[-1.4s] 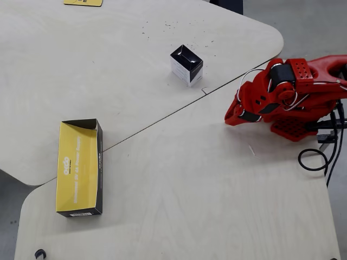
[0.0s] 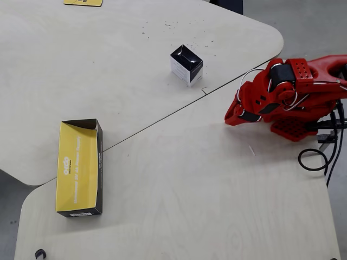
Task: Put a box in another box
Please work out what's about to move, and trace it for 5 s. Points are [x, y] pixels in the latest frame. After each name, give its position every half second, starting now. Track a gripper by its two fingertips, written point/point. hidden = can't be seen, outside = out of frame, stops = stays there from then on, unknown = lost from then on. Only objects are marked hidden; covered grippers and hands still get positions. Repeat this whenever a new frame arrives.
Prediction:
gripper: [226, 121]/[226, 121] [226, 121]/[226, 121] [226, 121]/[226, 121] [224, 124]/[224, 124] [197, 91]/[188, 95] [185, 49]/[160, 56] [190, 43]/[172, 64] [193, 43]/[177, 64] [188, 50]/[172, 71] [192, 57]/[177, 75] [190, 57]/[181, 67]

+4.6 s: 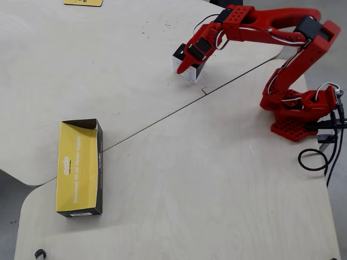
small black and white box: [189, 63] [179, 63] [162, 67] [120, 118] [91, 152] [85, 152] [84, 163] [84, 166] stops
gripper: [191, 57]/[178, 72] [190, 58]/[181, 67] [163, 62]/[150, 68] [122, 114]/[106, 117] [95, 148]/[78, 148] [88, 150]/[73, 151] [93, 143]/[68, 148] [110, 113]/[85, 123] [180, 93]/[179, 94] [207, 114]/[207, 114] [219, 115]/[219, 115]

